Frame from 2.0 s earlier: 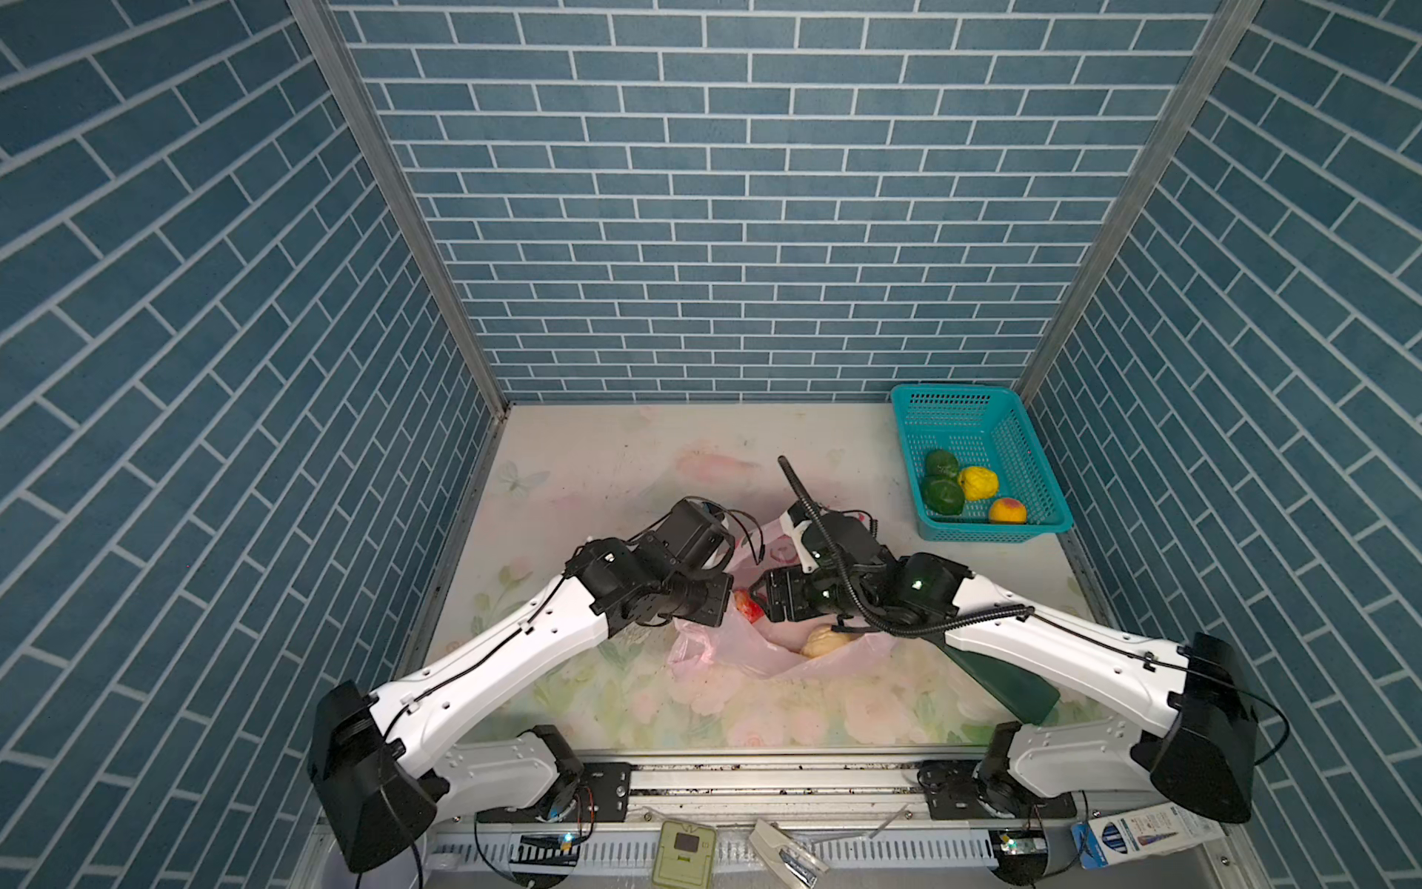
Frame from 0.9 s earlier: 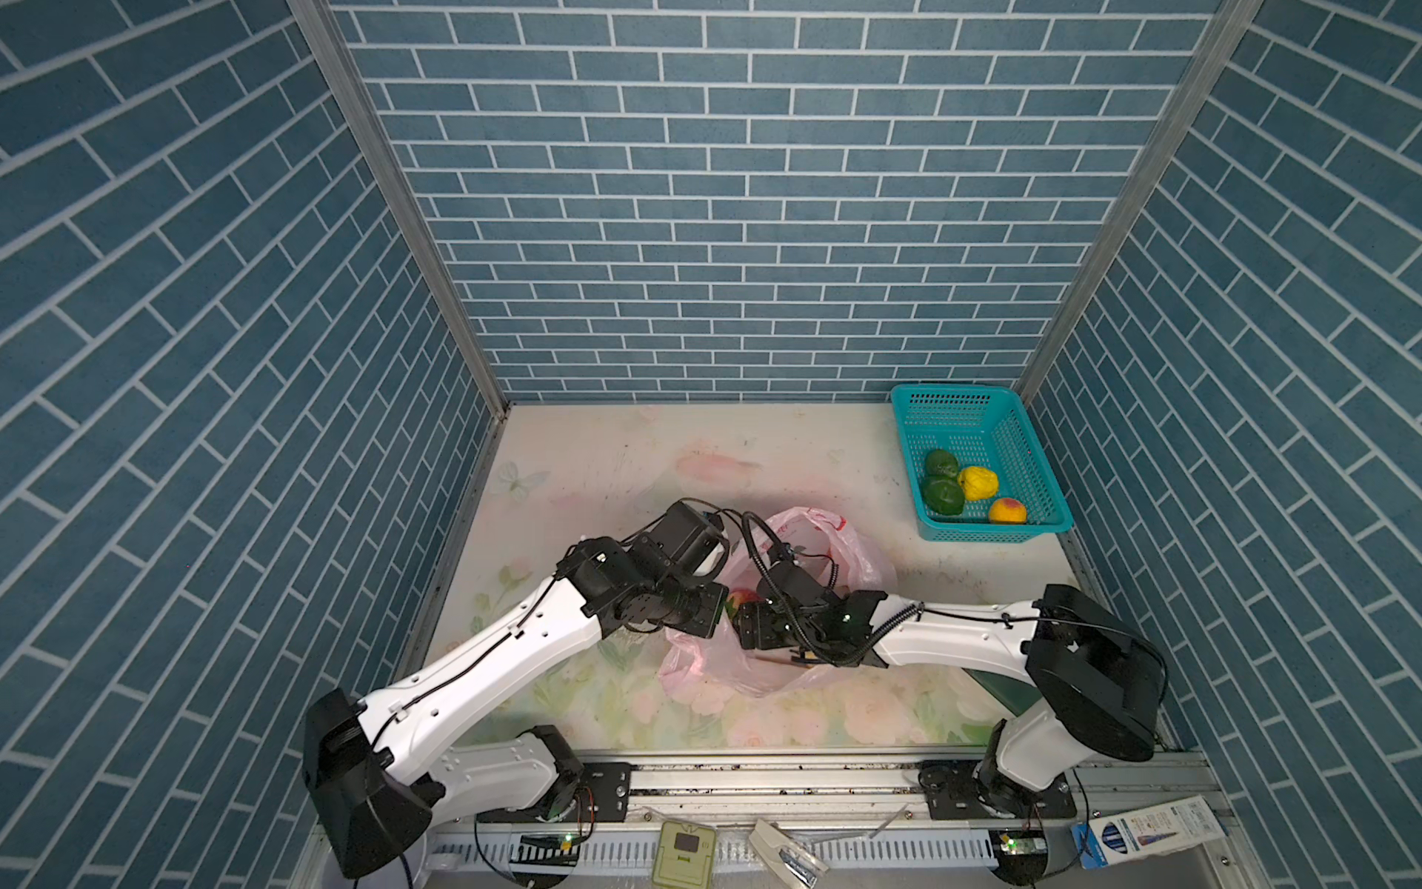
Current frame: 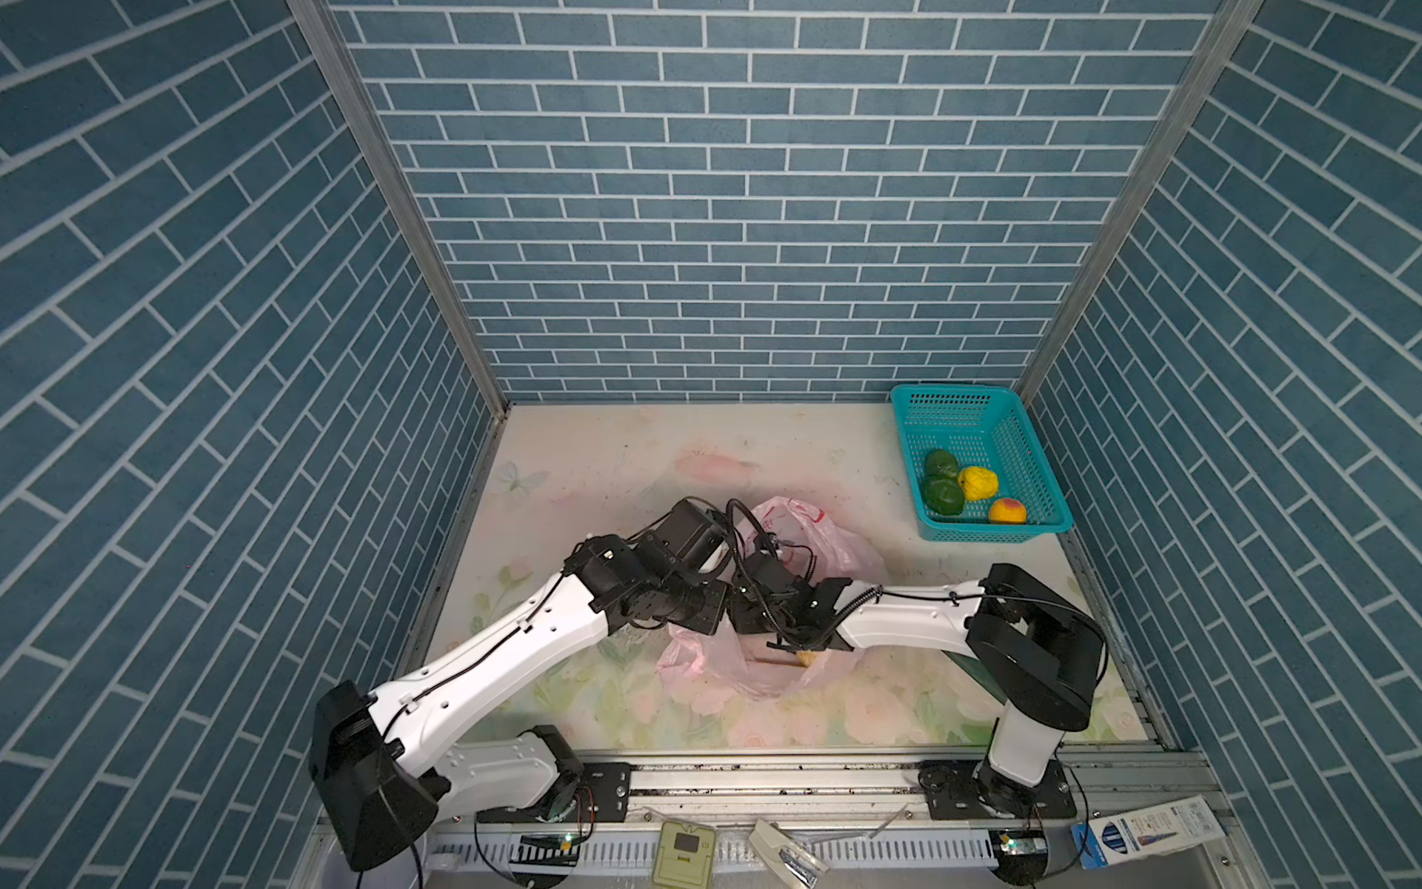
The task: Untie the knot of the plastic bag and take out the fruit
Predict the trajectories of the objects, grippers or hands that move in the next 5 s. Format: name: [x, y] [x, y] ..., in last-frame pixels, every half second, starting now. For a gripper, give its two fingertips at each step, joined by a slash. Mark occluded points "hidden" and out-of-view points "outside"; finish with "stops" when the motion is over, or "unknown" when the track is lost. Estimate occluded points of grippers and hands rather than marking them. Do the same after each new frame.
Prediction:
pink plastic bag: [778, 600] [784, 596] [787, 592] [784, 593] [789, 592] [800, 589] [800, 588] [801, 586] [804, 586] [809, 588] [818, 594]
red strawberry: hidden [749, 600] [755, 597] [760, 585] [815, 549] [924, 487] [974, 475] [986, 462] [982, 456] hidden [973, 440]
robot's left gripper: [715, 608]/[716, 609] [722, 595]/[724, 595] [726, 589]/[728, 590] [726, 588]/[728, 589] [726, 588]/[728, 589] [730, 586]/[731, 587] [732, 584]/[734, 584] [734, 582]/[736, 583] [737, 580]/[738, 580] [748, 577]/[749, 577] [763, 589]/[764, 590]
robot's right gripper: [730, 605]/[759, 605] [747, 607]/[778, 607] [748, 609]/[777, 608] [749, 591]/[778, 590] [790, 560]/[820, 562] [918, 489]/[948, 505] [972, 466]/[997, 486] [984, 443]/[1006, 463] [975, 440]/[1005, 466] [941, 431]/[974, 455] [850, 527]/[887, 540]

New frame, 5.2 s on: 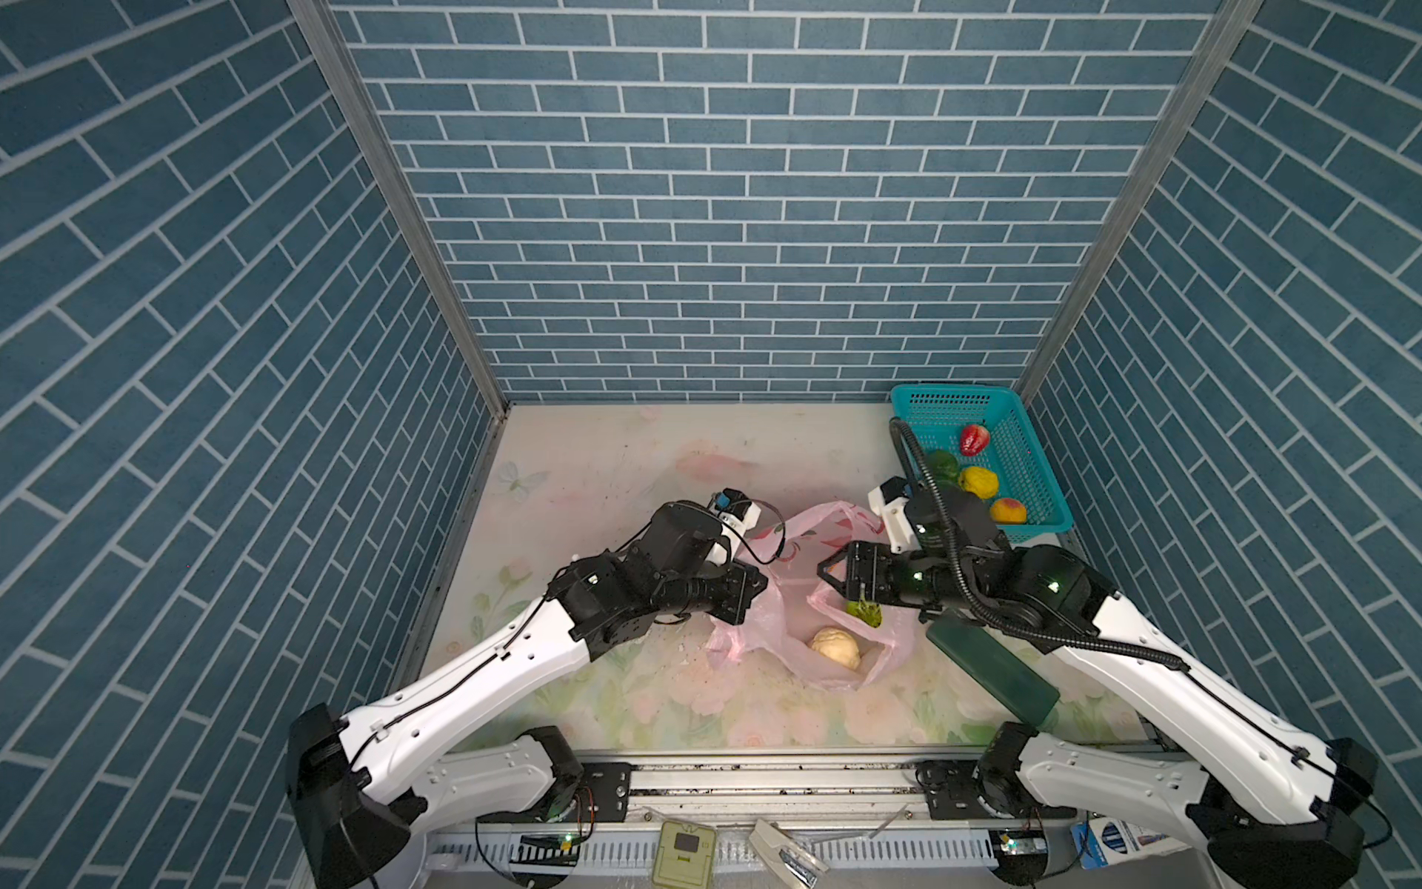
pink plastic bag: [822, 598] [818, 598] [823, 608] [829, 619] [833, 628] [831, 634] [825, 644] [822, 645] [822, 640] [823, 632] [826, 624]
pale yellow pear: [835, 647] [838, 647] [844, 648] [851, 649] [849, 654] [829, 650] [813, 641] [812, 639] [809, 627] [811, 630] [821, 625]
robot's left gripper: [766, 583]/[768, 584] [769, 581]/[770, 581] [766, 589]/[767, 590] [768, 604]/[769, 605] [787, 628]/[788, 629] [788, 635]/[790, 635] [771, 669]/[772, 669] [776, 673]/[777, 673] [780, 663]/[781, 664] [775, 648]/[776, 649] [772, 637]/[774, 638]
robot's right gripper: [820, 568]/[859, 575] [796, 628]/[836, 631] [803, 620]/[842, 625] [870, 625]/[912, 639] [839, 645]/[889, 664] [793, 623]/[837, 643] [797, 617]/[841, 635] [795, 629]/[831, 640] [788, 601]/[815, 612] [797, 607]/[826, 618] [801, 604]/[831, 614]

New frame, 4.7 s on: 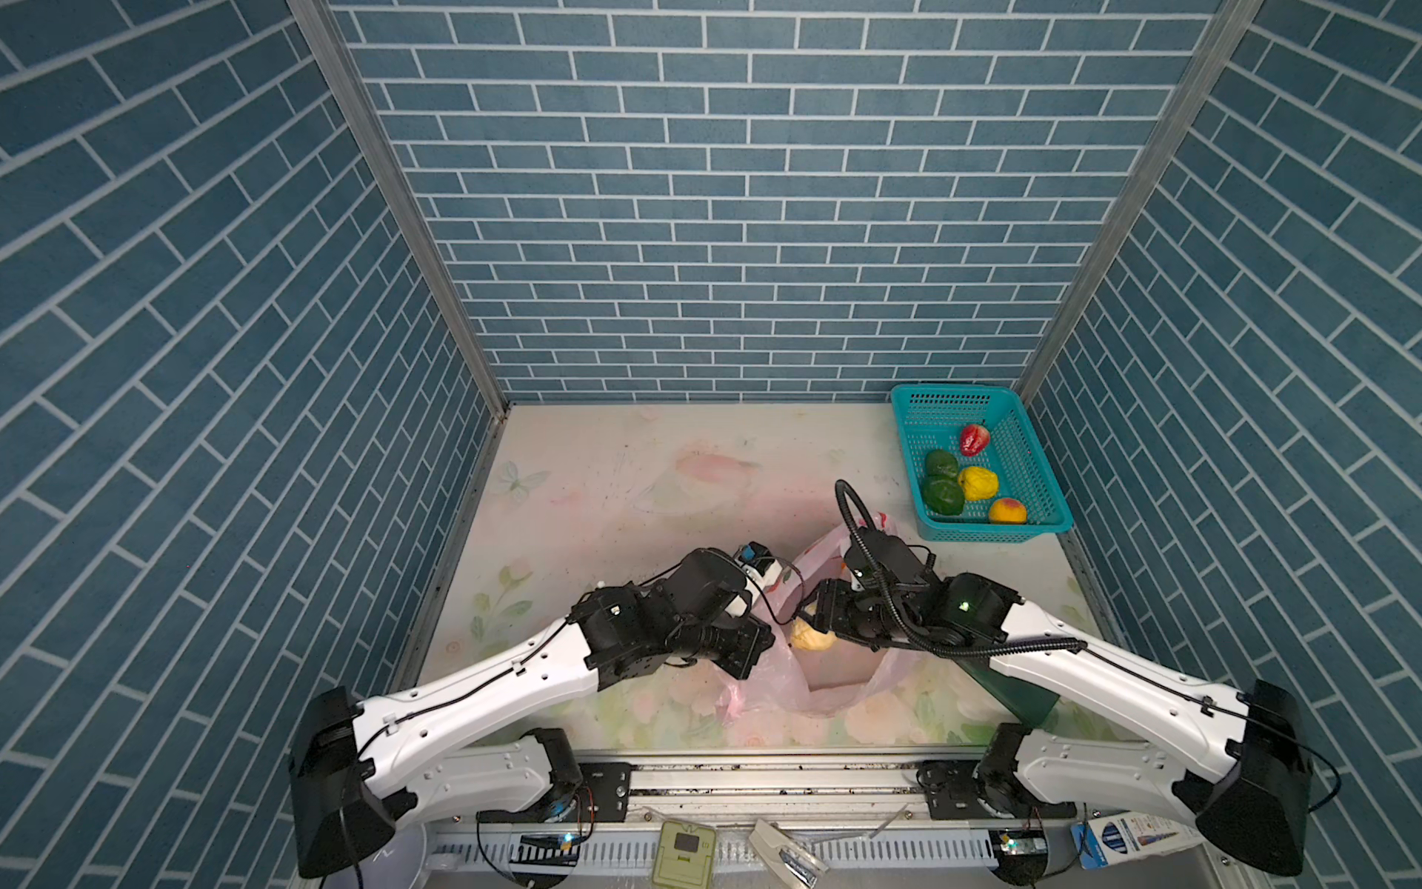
pink plastic bag: [824, 627] [827, 622] [831, 618] [833, 614] [835, 613] [840, 611] [846, 609] [853, 607] [850, 610] [842, 615] [840, 620]
pale yellow pear: [813, 631] [827, 620] [900, 553] [960, 493] [973, 444] [958, 451] stops
robot's left gripper: [773, 642]/[774, 643] [770, 636]/[772, 637] [766, 632]/[768, 633] [768, 629]/[770, 630] [771, 626]/[772, 627] [772, 619]/[773, 620] [779, 616]/[780, 617] [790, 611]/[792, 612] [793, 611]/[794, 611] [791, 613]/[792, 613] [787, 628]/[788, 629]
robot's right gripper: [799, 611]/[828, 621] [813, 595]/[843, 605] [895, 520]/[923, 538] [960, 473]/[982, 496] [972, 426]/[990, 447] [969, 415]/[994, 443] [966, 420]/[995, 448] [901, 494]/[938, 512] [848, 591]/[890, 599] [793, 575]/[829, 583] [843, 555]/[886, 571]

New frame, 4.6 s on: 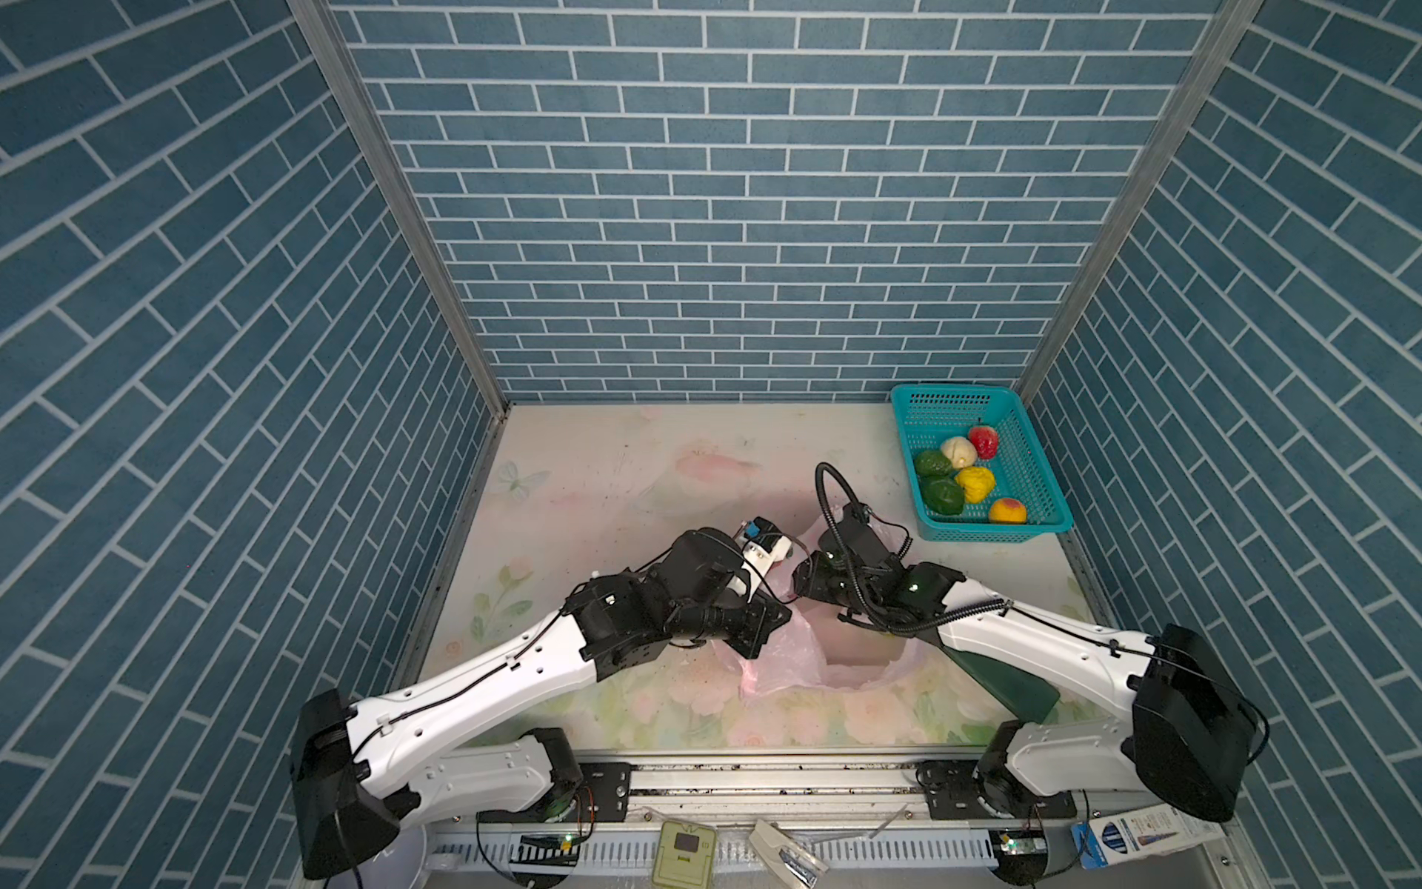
robot's left gripper: [789, 615]/[791, 616] [788, 631]/[790, 632] [791, 637]/[792, 638] [779, 643]/[780, 644] [778, 637]/[779, 638] [788, 644]/[789, 645] [790, 643]/[791, 643] [784, 636]/[785, 637] [774, 627]/[776, 628] [768, 618]/[770, 618] [766, 615]/[767, 615]
robot's right gripper: [794, 566]/[831, 576] [846, 554]/[889, 571] [831, 561]/[874, 578] [802, 549]/[840, 565] [825, 564]/[867, 580] [833, 545]/[875, 563] [835, 546]/[857, 555] [817, 544]/[835, 551] [790, 568]/[808, 573] [802, 587]/[821, 591] [822, 590]/[843, 592]

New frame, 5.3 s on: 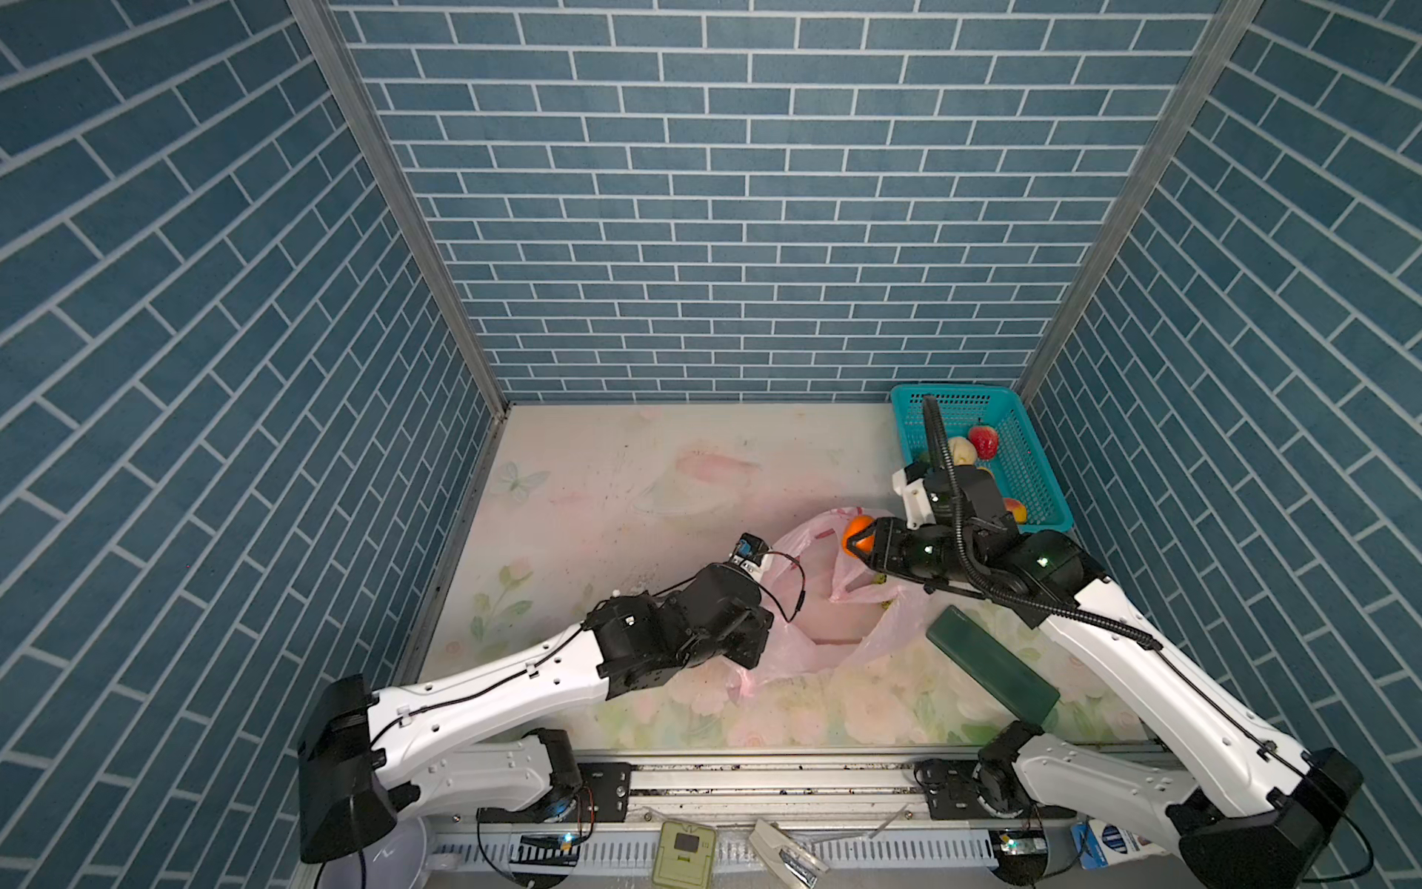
pink plastic bag: [835, 598] [840, 596] [840, 596] [840, 596] [840, 596] [834, 602] [823, 612] [819, 613] [804, 608] [774, 606] [763, 611]
bright orange fruit: [860, 536] [946, 480] [978, 467] hidden hidden hidden [1000, 476] stops
light green fruit: [880, 580] [880, 580] [880, 580] [880, 580] [880, 580] [880, 580] [880, 581] [877, 583] [844, 573] [798, 557] [794, 553]
robot's left gripper: [764, 615]/[766, 615] [764, 616]/[766, 617] [764, 617]/[765, 618] [764, 617]/[765, 618] [764, 619]/[765, 619] [751, 571]/[801, 609] [808, 513]/[851, 557] [839, 514]/[866, 546] [823, 519]/[824, 520] [790, 506]/[792, 506] [788, 507]/[790, 507]
robot's right gripper: [849, 543]/[869, 550] [935, 479]/[953, 493] [965, 459]/[982, 474] [974, 458]/[1005, 482] [981, 454]/[1013, 480] [968, 477]/[1002, 504] [948, 500]/[984, 526] [954, 519]/[990, 547] [924, 518]/[959, 542] [843, 540]/[878, 551] [793, 591]/[828, 591]

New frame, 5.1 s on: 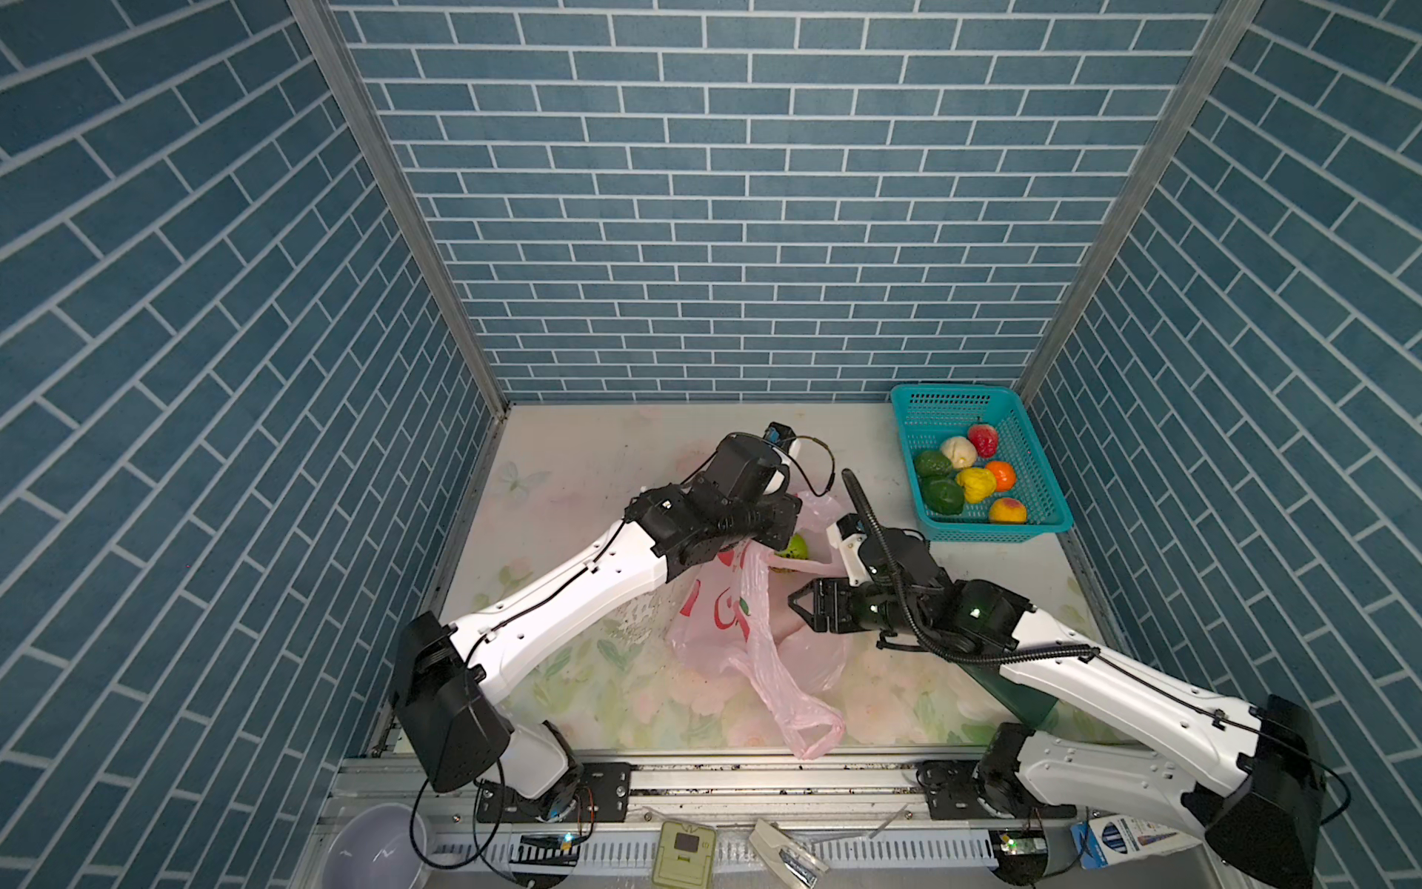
pink plastic bag: [762, 611] [775, 616] [818, 616] [838, 618] [840, 616] [834, 616] [822, 618] [822, 614] [803, 607] stops
light green fruit: [793, 551] [795, 556] [807, 571] hidden hidden [837, 546] [830, 539] hidden hidden hidden hidden
robot's left gripper: [790, 505]/[792, 506] [803, 508]/[804, 508] [780, 554]/[782, 555] [778, 483]/[825, 521] [815, 470]/[857, 514] [852, 490]/[884, 539] [850, 498]/[851, 499] [811, 488]/[812, 488] [741, 525]/[742, 526] [713, 519]/[715, 519] [715, 498]/[717, 498]
robot's right gripper: [791, 599]/[824, 598] [777, 576]/[807, 579] [827, 553]/[857, 566] [798, 560]/[828, 567] [816, 570]/[845, 579] [832, 587]/[861, 599] [829, 589]/[859, 602] [791, 563]/[819, 574] [765, 565]/[795, 573] [734, 593]/[766, 594] [739, 658]/[777, 652]

